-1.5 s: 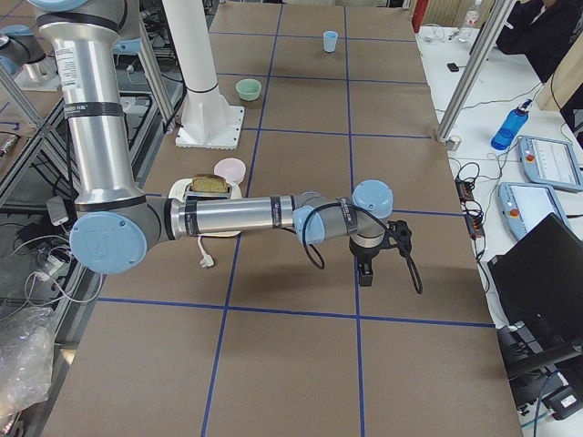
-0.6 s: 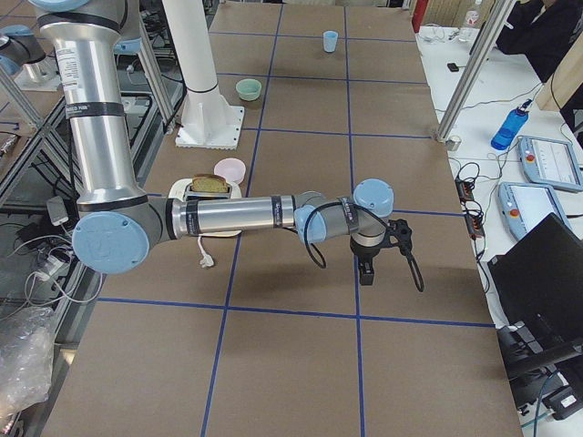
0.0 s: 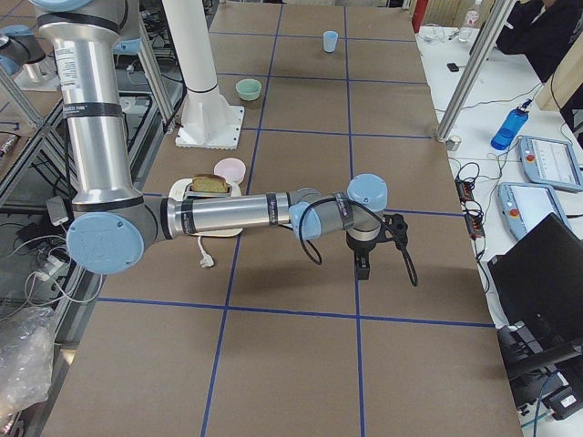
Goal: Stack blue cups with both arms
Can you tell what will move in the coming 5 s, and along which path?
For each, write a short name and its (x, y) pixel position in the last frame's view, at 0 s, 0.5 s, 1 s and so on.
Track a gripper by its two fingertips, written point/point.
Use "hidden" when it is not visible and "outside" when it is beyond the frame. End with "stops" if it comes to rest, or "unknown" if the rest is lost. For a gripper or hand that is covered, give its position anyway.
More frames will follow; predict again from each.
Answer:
light blue cup: (330, 41) (330, 41) (330, 41) (330, 41) (330, 41) (330, 41) (330, 41) (330, 41) (331, 41) (334, 43) (339, 50)
robot's left gripper: outside outside/(343, 0) (344, 9)/(342, 16) (340, 17)/(337, 25) (335, 22)/(333, 30) (335, 24)/(332, 31) (334, 26)/(331, 33) (334, 27)/(331, 34) (333, 29)/(332, 33) (334, 32)/(333, 32) (337, 33)/(337, 33)
robot's right gripper: (357, 242)/(361, 271) (348, 222)/(351, 251) (345, 219)/(348, 248) (345, 219)/(348, 248) (346, 219)/(350, 248) (347, 220)/(350, 248) (348, 220)/(351, 248) (348, 220)/(351, 248) (349, 219)/(352, 248) (351, 219)/(355, 247) (354, 219)/(358, 247)

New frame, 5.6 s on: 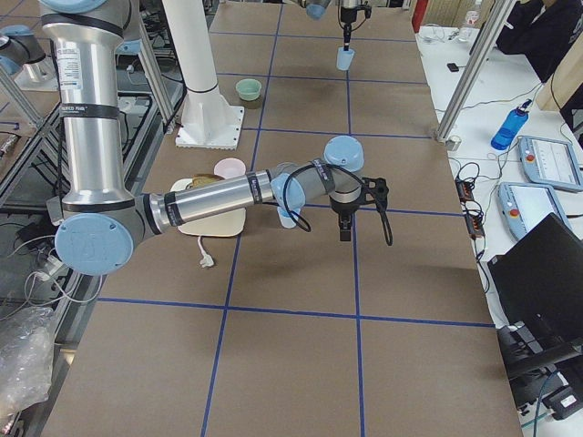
light blue cup: (344, 58) (341, 69) (339, 80) (337, 86) (336, 88) (335, 89) stops
light blue cup: (289, 215) (289, 215) (289, 215) (289, 215) (289, 215) (289, 215) (289, 215) (289, 215) (289, 215) (290, 213) (296, 206)
robot's left gripper: (344, 48)/(344, 48) (340, 69)/(341, 69) (337, 73)/(337, 73) (335, 78)/(335, 78) (334, 79)/(334, 80) (334, 79)/(334, 80) (334, 80)/(334, 80) (334, 80)/(334, 80) (334, 80)/(334, 80) (334, 80)/(334, 80) (329, 87)/(329, 87)
robot's right gripper: (347, 212)/(347, 239) (317, 203)/(317, 228) (299, 204)/(299, 226) (297, 204)/(296, 225) (294, 206)/(293, 227) (291, 206)/(291, 226) (291, 208)/(290, 225) (290, 209)/(290, 225) (289, 212)/(289, 226) (291, 217)/(291, 220) (294, 209)/(294, 210)

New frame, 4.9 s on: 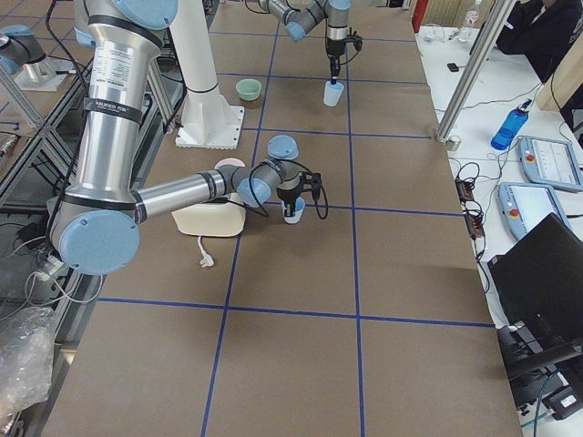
light blue cup: (332, 93) hidden hidden hidden hidden hidden hidden hidden hidden (312, 123) (312, 123)
light blue cup: (293, 210) (307, 190) (320, 170) (321, 168) (323, 165) (323, 165) (323, 165) (324, 153) (325, 134) (327, 114) (324, 105)
robot's left gripper: (330, 85)/(331, 85) (321, 96)/(321, 97) (316, 105)/(316, 105) (316, 109)/(316, 109) (314, 111)/(314, 111) (313, 113)/(313, 113) (312, 112)/(313, 114) (312, 103)/(313, 113) (320, 78)/(320, 87) (331, 50)/(328, 58) (327, 40)/(323, 48)
robot's right gripper: (293, 213)/(293, 213) (303, 197)/(303, 198) (319, 175)/(319, 176) (322, 170)/(322, 171) (323, 169)/(323, 170) (323, 169)/(323, 169) (323, 169)/(323, 169) (324, 166)/(324, 166) (329, 141)/(329, 142) (324, 115)/(324, 116) (323, 106)/(323, 106)

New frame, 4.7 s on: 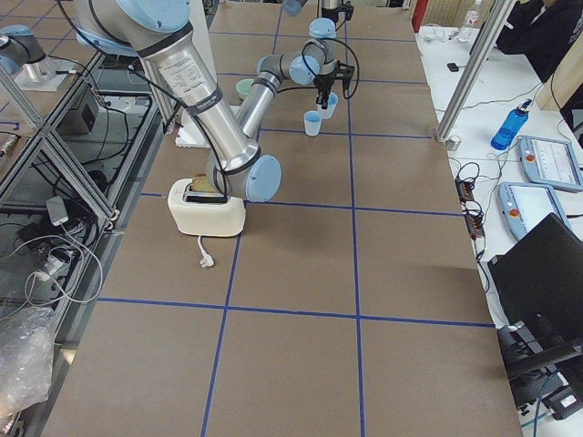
light blue cup: (326, 106) (321, 105) (318, 106) (315, 107) (313, 109) (313, 110) (312, 110) (313, 110) (314, 114) (312, 120) (312, 120)
robot's right gripper: (324, 108)/(324, 108) (319, 107)/(319, 107) (314, 109)/(314, 109) (312, 109)/(312, 109) (310, 110)/(310, 110) (310, 112)/(310, 112) (310, 112)/(310, 113) (311, 112)/(311, 112) (313, 112)/(312, 112) (316, 108)/(312, 117) (330, 108)/(326, 124)

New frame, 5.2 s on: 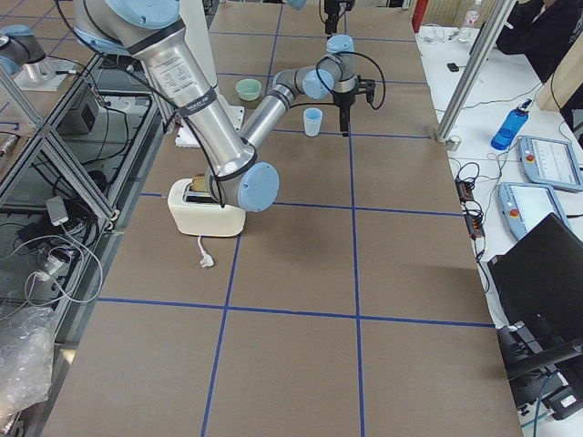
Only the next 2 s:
robot's left gripper: (332, 34)/(327, 42) (340, 11)/(334, 19) outside/(337, 6) stops
robot's right gripper: (342, 116)/(340, 133) (367, 162)/(371, 181) (384, 218)/(391, 242) (395, 251)/(402, 280) (398, 246)/(402, 275)

